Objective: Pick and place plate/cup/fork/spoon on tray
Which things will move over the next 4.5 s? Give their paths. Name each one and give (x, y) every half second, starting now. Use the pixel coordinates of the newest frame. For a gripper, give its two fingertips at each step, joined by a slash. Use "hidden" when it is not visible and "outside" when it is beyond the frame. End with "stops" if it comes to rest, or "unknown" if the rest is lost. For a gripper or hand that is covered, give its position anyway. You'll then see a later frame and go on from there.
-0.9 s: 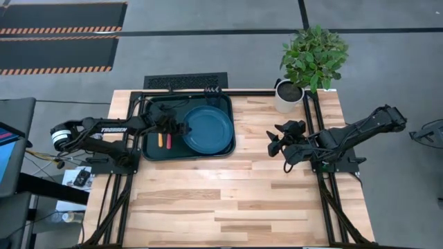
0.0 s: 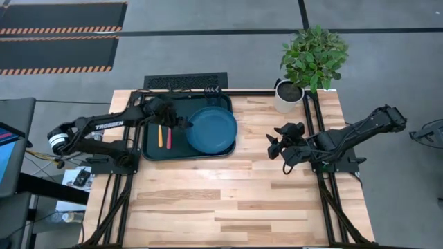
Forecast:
robot's left gripper: (186, 123)/(193, 125) (167, 117)/(175, 121) (152, 114)/(153, 121) (165, 121)/(165, 130) (167, 129)/(167, 139) (163, 137)/(163, 148) (170, 165)/(163, 177) (170, 163)/(164, 176) (171, 159)/(166, 172) (171, 159)/(166, 172)
robot's right gripper: (266, 133)/(275, 128) (262, 135)/(270, 129) (276, 119)/(280, 113) (289, 110)/(292, 106) (287, 112)/(291, 110) (285, 115)/(289, 113) stops

